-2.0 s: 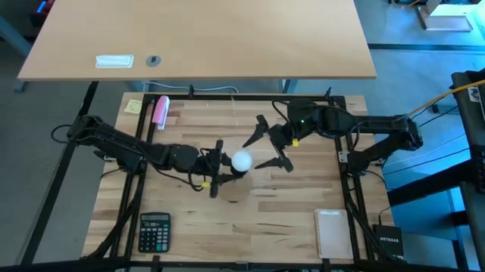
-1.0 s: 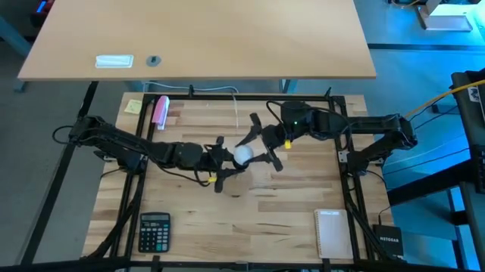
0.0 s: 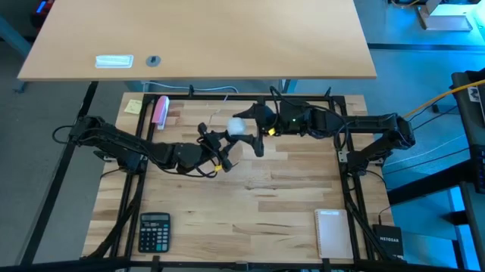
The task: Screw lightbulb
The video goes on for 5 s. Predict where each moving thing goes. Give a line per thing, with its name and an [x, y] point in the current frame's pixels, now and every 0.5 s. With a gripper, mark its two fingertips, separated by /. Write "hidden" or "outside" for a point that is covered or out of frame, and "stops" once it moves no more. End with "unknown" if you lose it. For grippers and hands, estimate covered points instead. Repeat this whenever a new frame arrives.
white light bulb: [236, 127] [239, 138] [242, 148] [245, 159] [244, 154] [239, 134] [236, 128] [240, 139] [245, 158] [243, 156] [240, 142]
lamp socket with round wooden base: [231, 150] [233, 160] [234, 169] [236, 178] [235, 174] [233, 157] [230, 152] [233, 161] [236, 179] [235, 177] [233, 165]
robot's left gripper: [233, 131]/[237, 137] [238, 139]/[242, 146] [245, 163]/[245, 171] [245, 165]/[244, 173] [245, 163]/[244, 171] [237, 135]/[241, 142] [233, 133]/[237, 139] [240, 144]/[243, 152] [246, 167]/[244, 174] [245, 168]/[244, 176] [242, 147]/[244, 154]
robot's right gripper: [231, 138]/[233, 120] [248, 147]/[245, 126] [253, 164]/[243, 143] [250, 169]/[237, 149] [245, 163]/[237, 149] [234, 140]/[234, 127] [231, 143]/[232, 125] [252, 148]/[250, 127] [251, 172]/[238, 151] [248, 171]/[238, 155] [239, 151]/[237, 137]

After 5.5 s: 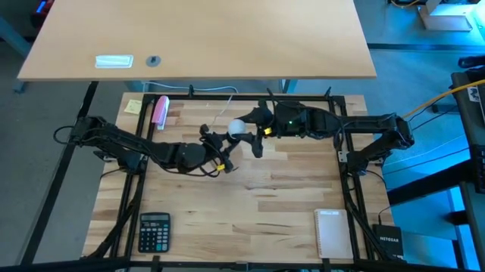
white light bulb: [236, 128] [238, 135] [243, 166] [243, 167] [241, 159] [237, 142] [236, 134] [241, 150] [244, 163] [244, 163] [241, 147]
lamp socket with round wooden base: [231, 153] [232, 158] [236, 184] [236, 185] [237, 178] [235, 163] [233, 156] [236, 171] [237, 182] [237, 183] [235, 167]
robot's left gripper: [234, 133]/[238, 139] [239, 140]/[242, 147] [246, 172]/[244, 180] [246, 174]/[244, 182] [247, 170]/[245, 178] [239, 140]/[242, 146] [236, 138]/[240, 144] [243, 150]/[245, 158] [247, 171]/[245, 179] [247, 171]/[245, 178] [244, 149]/[246, 156]
robot's right gripper: [233, 136]/[235, 123] [254, 143]/[253, 120] [254, 167]/[242, 146] [249, 177]/[234, 159] [244, 171]/[235, 158] [233, 147]/[233, 133] [232, 146]/[233, 130] [262, 148]/[259, 126] [251, 171]/[237, 152] [249, 174]/[236, 157] [238, 150]/[235, 136]

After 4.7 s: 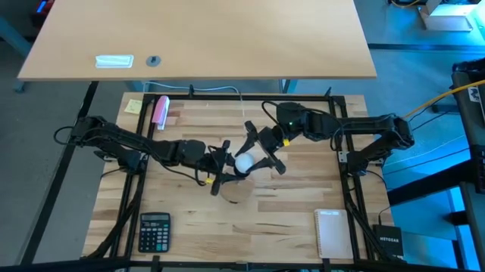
white light bulb: [244, 163] [239, 136] [240, 136] [241, 136] [249, 141] [240, 141] [234, 141] stops
lamp socket with round wooden base: [237, 183] [233, 156] [234, 156] [234, 157] [239, 160] [236, 161] stops
robot's left gripper: [247, 169]/[245, 177] [238, 139]/[242, 146] [236, 137]/[240, 143] [240, 141]/[244, 147] [246, 148]/[250, 155] [235, 151]/[239, 161] [215, 150]/[218, 161] [213, 140]/[216, 152] [220, 132]/[224, 145] [232, 133]/[234, 149] [236, 131]/[234, 146]
robot's right gripper: [245, 168]/[236, 155] [235, 140]/[235, 126] [237, 140]/[238, 124] [264, 145]/[263, 124] [264, 161]/[263, 143] [264, 162]/[263, 145] [248, 167]/[249, 150] [236, 161]/[236, 144] [228, 158]/[229, 145] stops

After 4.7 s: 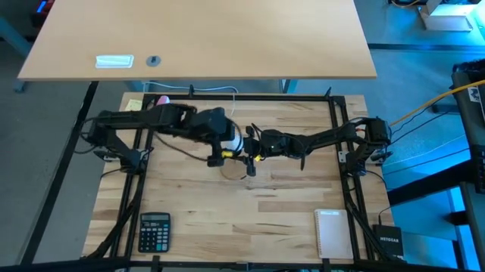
robot's left gripper: [234, 132]/[234, 148] [236, 131]/[235, 147] [238, 132]/[236, 148] [233, 129]/[238, 141] [231, 131]/[241, 142] [231, 122]/[233, 140] [237, 117]/[235, 135] [238, 122]/[232, 140] [238, 125]/[234, 137] [231, 127]/[238, 136] [234, 125]/[239, 135]
robot's right gripper: [229, 155]/[229, 148] [229, 155]/[229, 147] [229, 155]/[229, 147] [229, 150]/[230, 143] [229, 148]/[231, 140] stops

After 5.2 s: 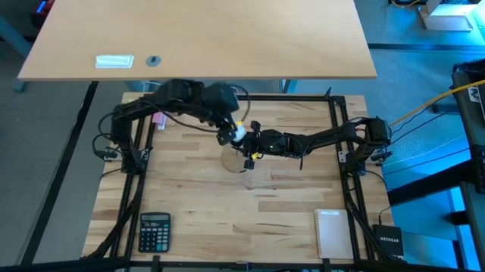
robot's left gripper: [231, 117]/[235, 127] [246, 103]/[249, 113] [248, 99]/[250, 110] [250, 94]/[252, 103] [235, 104]/[237, 124] [239, 119]/[235, 137] [239, 125]/[235, 141] [235, 124]/[238, 135] [234, 126]/[245, 130] [233, 109]/[243, 117] [237, 113]/[236, 132]

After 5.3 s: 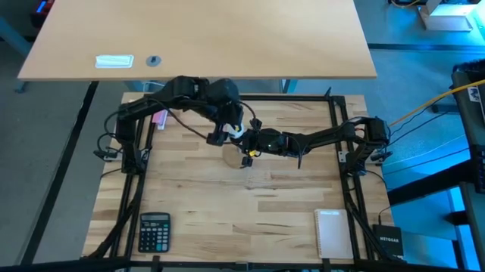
robot's left gripper: [239, 116]/[234, 135] [239, 119]/[233, 137] [239, 125]/[235, 140] [232, 123]/[241, 132] [234, 119]/[245, 130] [234, 112]/[236, 129] [238, 111]/[230, 129] [244, 119]/[231, 132] [251, 122]/[238, 136] [250, 122]/[242, 140] [244, 112]/[241, 131]

